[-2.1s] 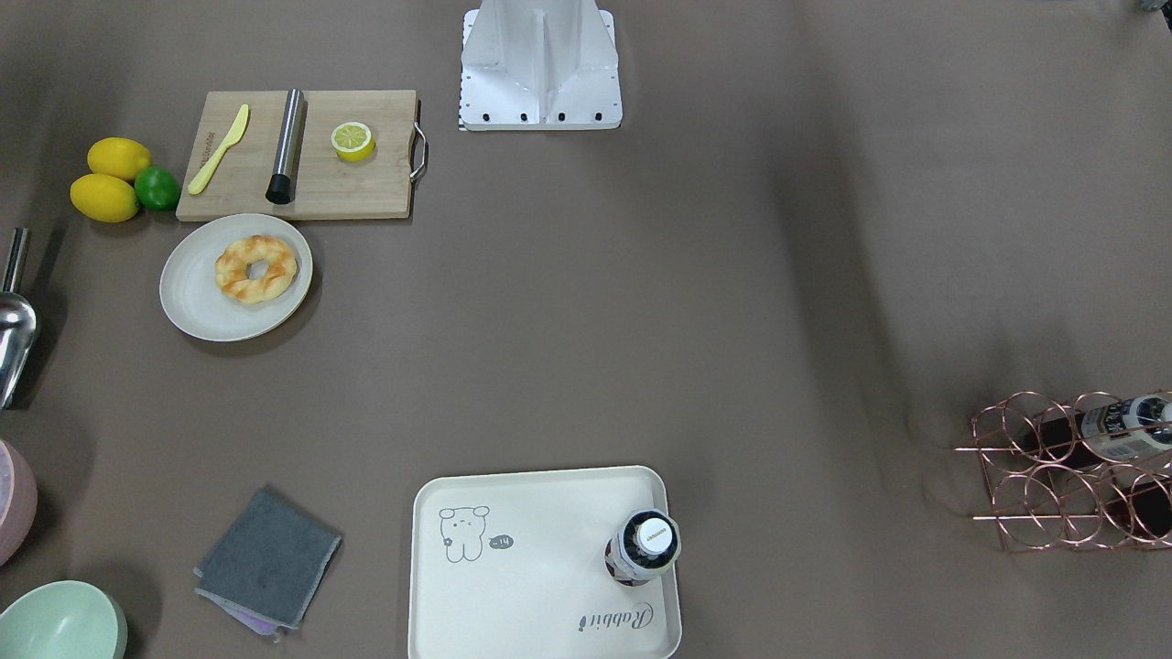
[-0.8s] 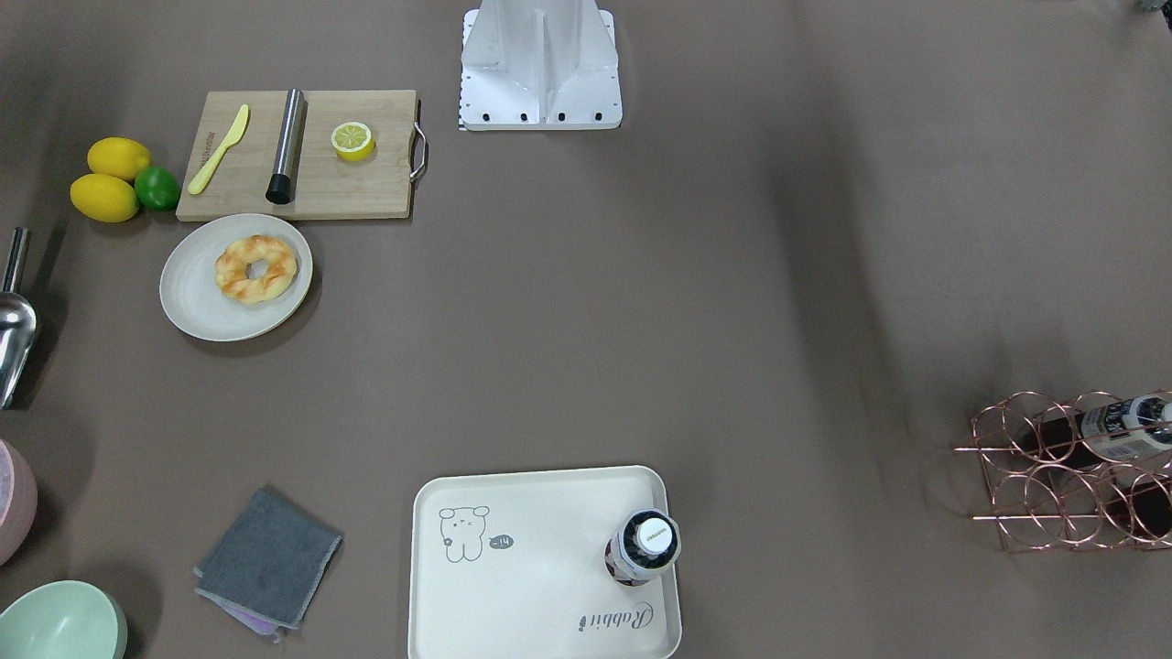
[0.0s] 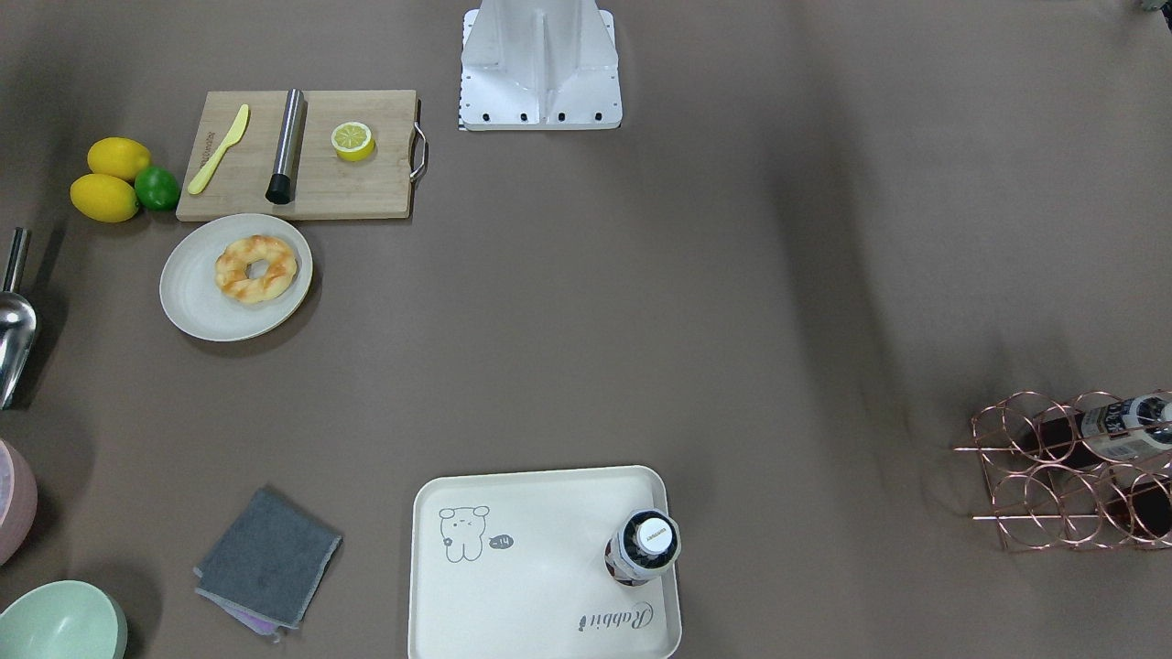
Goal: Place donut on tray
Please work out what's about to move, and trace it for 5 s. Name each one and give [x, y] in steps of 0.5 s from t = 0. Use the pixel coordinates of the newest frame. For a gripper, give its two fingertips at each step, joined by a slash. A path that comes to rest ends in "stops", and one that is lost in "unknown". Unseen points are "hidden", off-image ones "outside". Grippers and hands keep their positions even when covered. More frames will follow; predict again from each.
white round plate: [236, 276] [236, 276] [236, 276] [236, 276] [236, 276] [236, 276] [237, 276] [244, 275] [263, 270] [284, 264] [343, 343]
golden donut: [256, 267] [256, 267] [256, 267] [256, 267] [256, 267] [256, 267] [257, 267] [264, 266] [283, 260] [304, 253] [363, 330]
black robot gripper: outside outside [84, 222]/[22, 237] [135, 241]/[72, 253] [185, 261]/[122, 270] [211, 272]/[148, 279] [206, 273]/[149, 280] [185, 274]/[171, 275] [195, 271]/[189, 272] [213, 268]/[206, 269] [273, 341]/[266, 342]

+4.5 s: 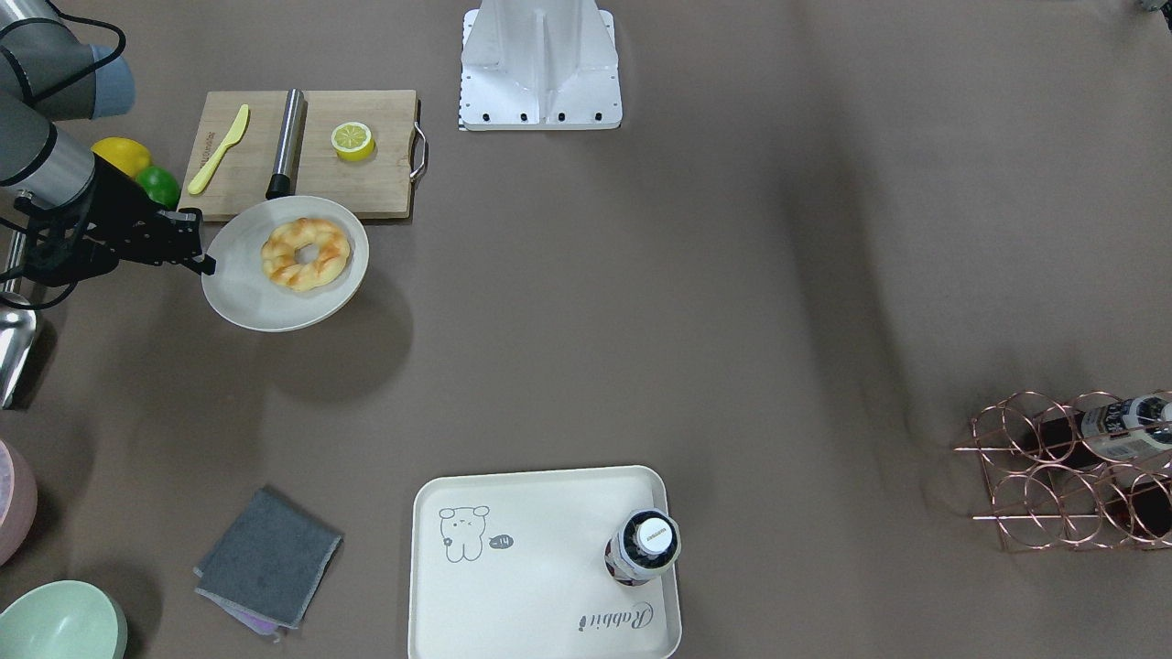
white round plate: [286, 264] [347, 349] [408, 435] [465, 516] [467, 532] [469, 548] stops
golden donut: [306, 253] [367, 336] [428, 419] [485, 497] [487, 514] [489, 532] [485, 538] stops
black robot gripper: [214, 267]/[207, 269] [277, 346]/[270, 347] [340, 425]/[333, 425] [400, 499]/[392, 499] [406, 514]/[397, 514] [412, 530]/[403, 530] [422, 536]/[384, 535] [434, 532]/[381, 530] [392, 464]/[332, 468] [302, 347]/[233, 360] [164, 263]/[93, 280]

